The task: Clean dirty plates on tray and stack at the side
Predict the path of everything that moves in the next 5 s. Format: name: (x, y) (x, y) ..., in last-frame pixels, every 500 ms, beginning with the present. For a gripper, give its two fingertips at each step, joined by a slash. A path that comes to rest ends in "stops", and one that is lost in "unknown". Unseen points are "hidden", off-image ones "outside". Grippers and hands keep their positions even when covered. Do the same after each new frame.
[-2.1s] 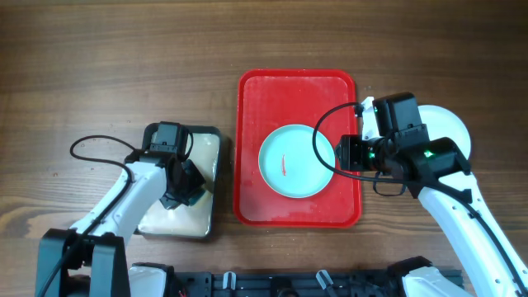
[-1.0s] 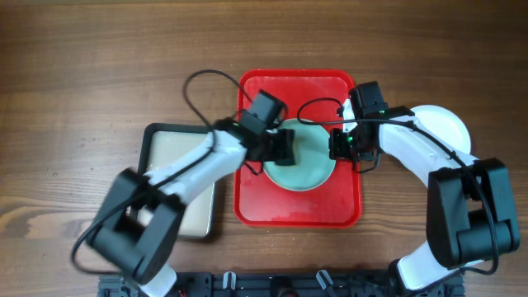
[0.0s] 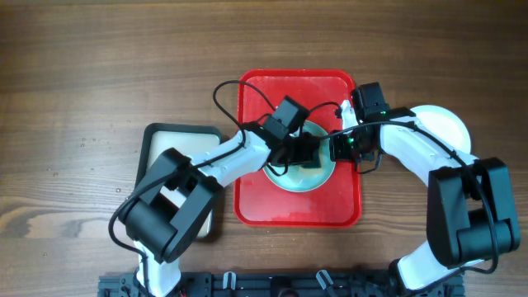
light green plate: (299, 156) (295, 159) (293, 159) (294, 158) (295, 158) (295, 159) (295, 159) (295, 159) (293, 159) (301, 144) (307, 144)
yellow and green sponge: (309, 158) (278, 161) (241, 170) (225, 177) (225, 181) (225, 185) (224, 189) (215, 190) (200, 184) (193, 181) (192, 180)
robot's left gripper: (311, 157)/(311, 157) (260, 155)/(260, 155) (191, 154)/(191, 154) (214, 168)/(227, 166) (224, 180)/(224, 180) (197, 171)/(197, 171) (222, 185)/(234, 185) (224, 181)/(224, 181) (183, 177)/(200, 173) (173, 163)/(215, 152) (173, 162)/(215, 151)
robot's right gripper: (332, 155)/(332, 155) (327, 158)/(327, 158) (325, 153)/(329, 153) (329, 155)/(329, 155) (329, 156)/(329, 156) (329, 157)/(329, 157) (329, 157)/(329, 157) (329, 157)/(330, 157) (327, 153)/(329, 153) (345, 134)/(345, 134) (331, 136)/(331, 136)

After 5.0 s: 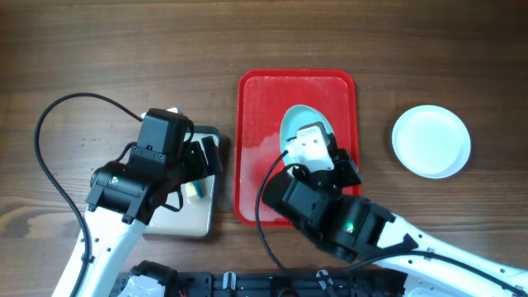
light green plate: (307, 144) (310, 144) (306, 141) (305, 140) (329, 130) (408, 121) (433, 131) (432, 138) stops
robot's right gripper: (331, 136)/(331, 136) (333, 135)/(333, 135) (317, 124)/(317, 124) (315, 121)/(315, 121) (326, 117)/(327, 117) (459, 113)/(459, 113) (452, 142)/(466, 157) (391, 144)/(422, 152) (382, 166)/(431, 152) (378, 152)/(424, 146) (375, 153)/(418, 148)

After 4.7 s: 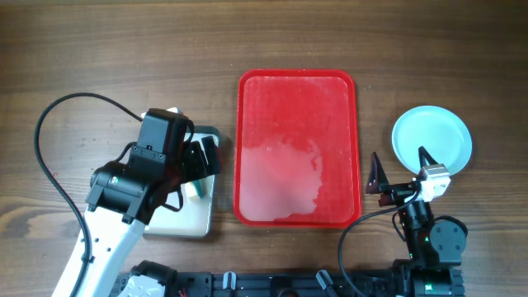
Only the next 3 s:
robot's left gripper: (173, 162)/(215, 151) (173, 162)/(215, 151) (120, 157)/(159, 146) (145, 159)/(181, 154) stops

